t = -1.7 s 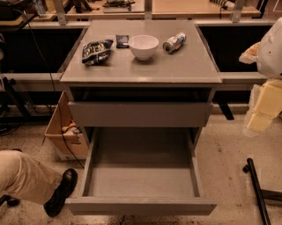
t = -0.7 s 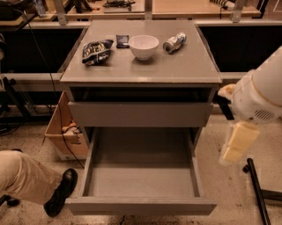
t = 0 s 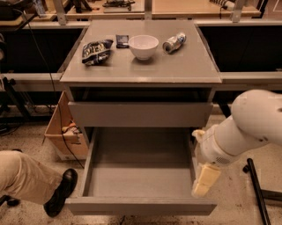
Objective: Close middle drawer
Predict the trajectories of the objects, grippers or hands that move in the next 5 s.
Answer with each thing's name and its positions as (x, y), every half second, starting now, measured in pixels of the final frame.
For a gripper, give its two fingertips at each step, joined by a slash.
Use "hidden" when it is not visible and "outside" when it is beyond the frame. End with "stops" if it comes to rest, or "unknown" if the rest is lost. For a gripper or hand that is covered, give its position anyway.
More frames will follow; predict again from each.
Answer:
gray drawer: (141, 171) (141, 171) (141, 171) (141, 171) (141, 171) (141, 171) (141, 171) (141, 169) (141, 162) (141, 155) (141, 152)
robot gripper: (193, 133)/(197, 195) (186, 143)/(189, 204) (184, 152)/(186, 210) (185, 161)/(185, 214) (185, 168)/(184, 218) (183, 171)/(181, 219) (178, 172)/(176, 216) (170, 169)/(170, 208) (162, 162)/(162, 197) (154, 155)/(155, 185) (148, 145)/(150, 184)

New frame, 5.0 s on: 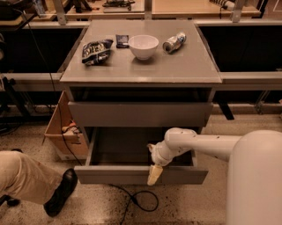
gray drawer: (141, 152) (141, 151) (141, 148) (141, 145) stops
robot gripper: (148, 145)/(150, 184) (145, 153)/(147, 175) (144, 154)/(146, 163) (145, 153)/(146, 155) (150, 152)/(151, 154) (156, 163)/(156, 166) (162, 175)/(162, 177) (158, 172)/(158, 175) (157, 168)/(157, 170) (156, 163)/(156, 166) (155, 159)/(155, 161)

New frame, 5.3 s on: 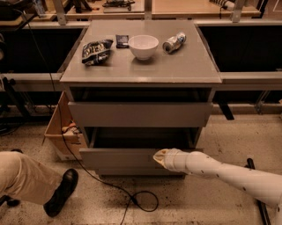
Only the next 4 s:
gray drawer: (141, 143) (141, 140) (141, 138) stops
robot gripper: (154, 156)/(154, 158) (150, 151)/(151, 154) (147, 147)/(148, 149) (144, 145)/(144, 147) (144, 146)/(144, 148) (144, 146)/(144, 148) (143, 144)/(144, 146) (145, 146)/(146, 148) (151, 152)/(151, 155)

